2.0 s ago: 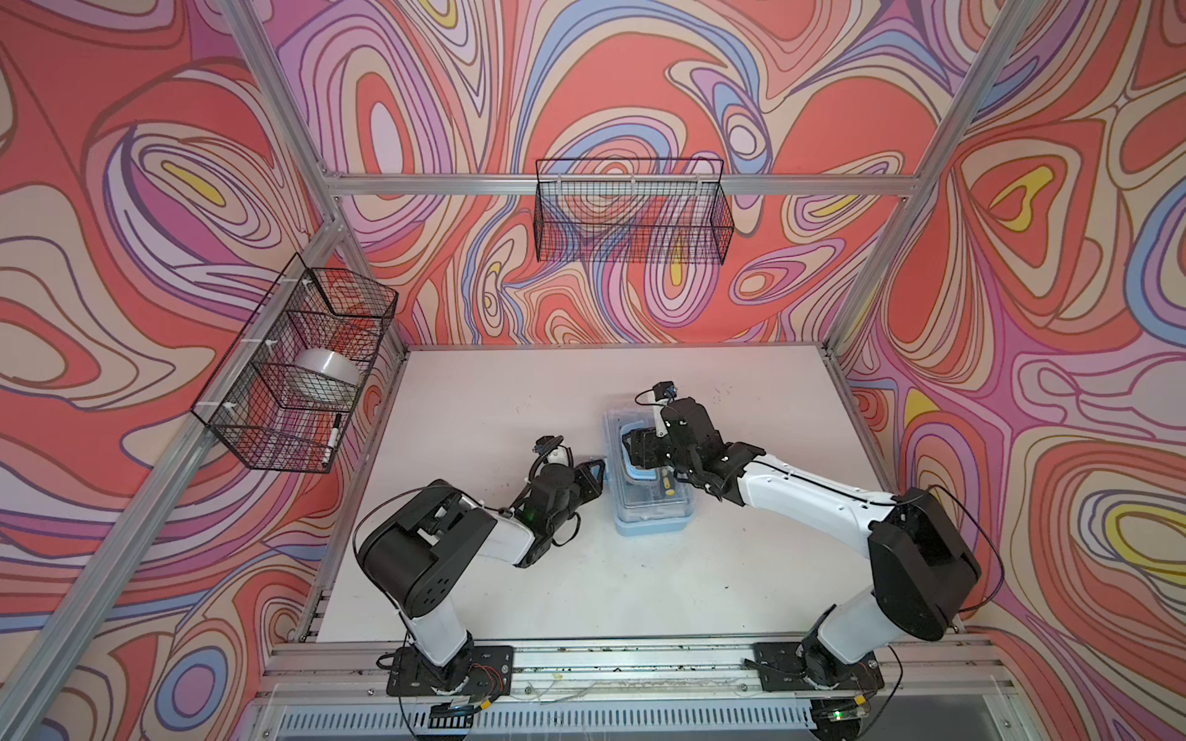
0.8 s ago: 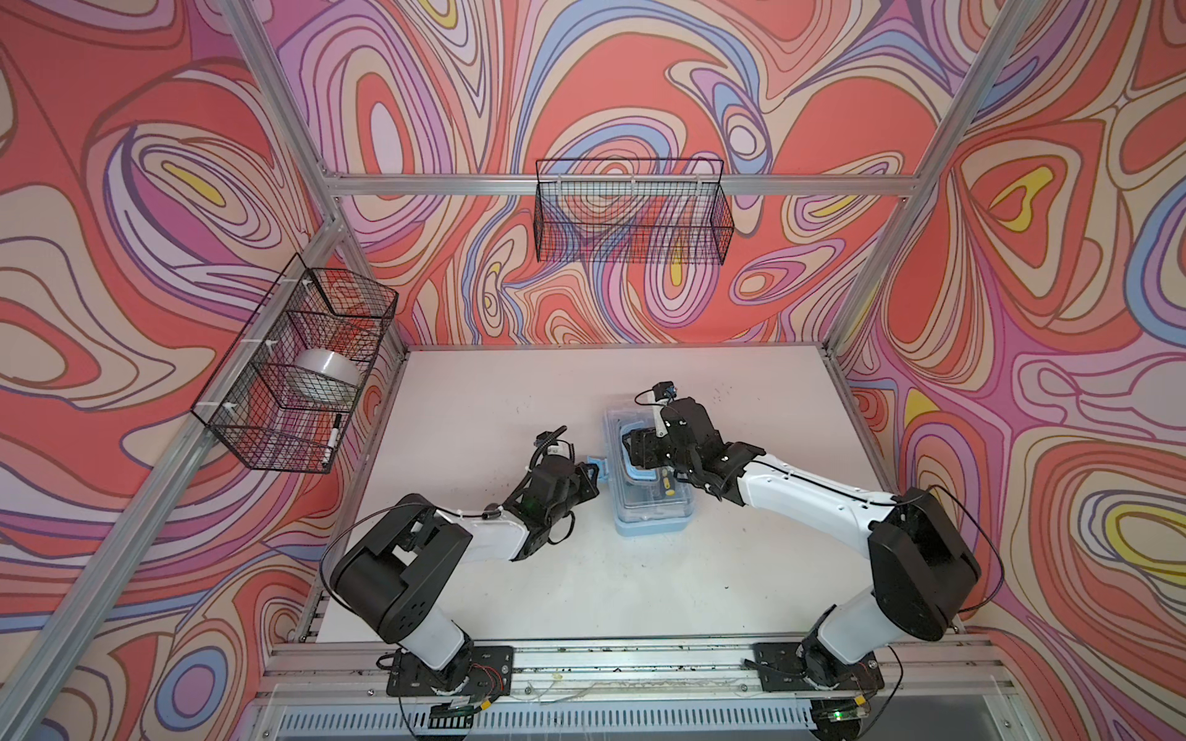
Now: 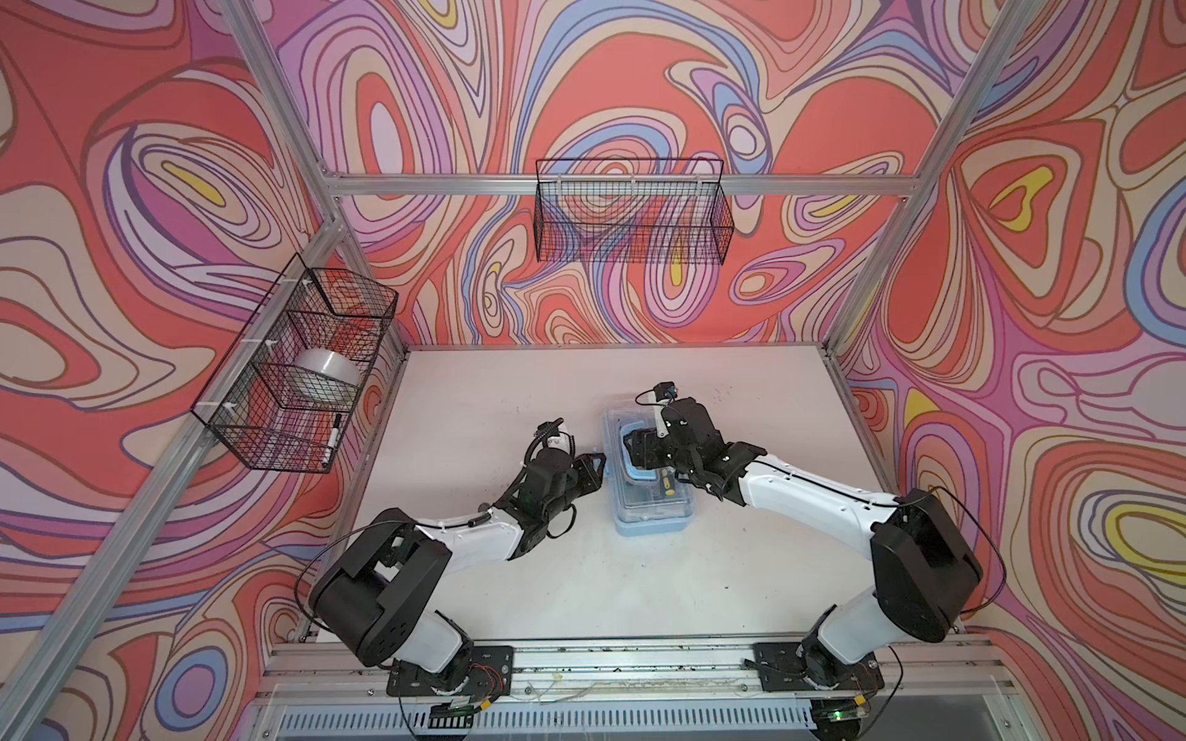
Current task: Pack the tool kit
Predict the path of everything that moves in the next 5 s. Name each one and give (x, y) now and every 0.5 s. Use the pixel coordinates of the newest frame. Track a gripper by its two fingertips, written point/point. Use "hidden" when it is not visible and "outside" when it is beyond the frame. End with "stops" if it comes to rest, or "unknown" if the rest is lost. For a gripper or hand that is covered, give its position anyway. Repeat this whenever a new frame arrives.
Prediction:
robot's right gripper: (625, 440)/(656, 435) (625, 441)/(656, 436) (626, 441)/(656, 436) (626, 441)/(656, 436) (626, 441)/(657, 436) (626, 441)/(657, 436) (625, 439)/(656, 434) (625, 438)/(655, 434) (664, 435)/(696, 437) (699, 451)/(729, 462) (691, 463)/(717, 477)

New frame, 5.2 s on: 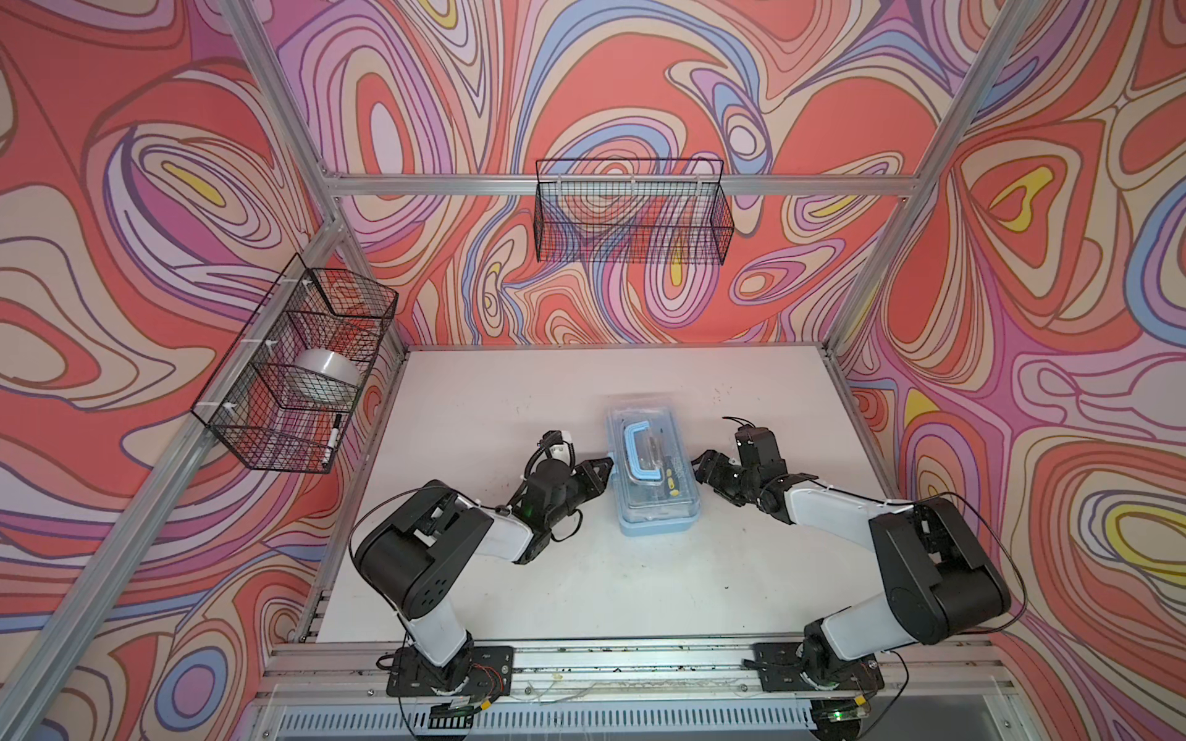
robot's left gripper: (607, 466)/(613, 463) (607, 458)/(611, 455) (607, 447)/(611, 443) (605, 445)/(608, 441) (602, 445)/(607, 440) (599, 449)/(605, 442) (583, 464)/(599, 453) (498, 422)/(545, 412) (406, 484)/(454, 464) (433, 458)/(477, 447) (446, 450)/(490, 444)
robot's right gripper: (687, 466)/(711, 481) (683, 459)/(701, 476) (678, 458)/(694, 475) (671, 439)/(685, 456) (667, 435)/(681, 452) (669, 449)/(686, 466) (669, 453)/(690, 471) (734, 405)/(780, 417) (753, 437)/(798, 444) (751, 427)/(796, 432) (751, 426)/(794, 431)

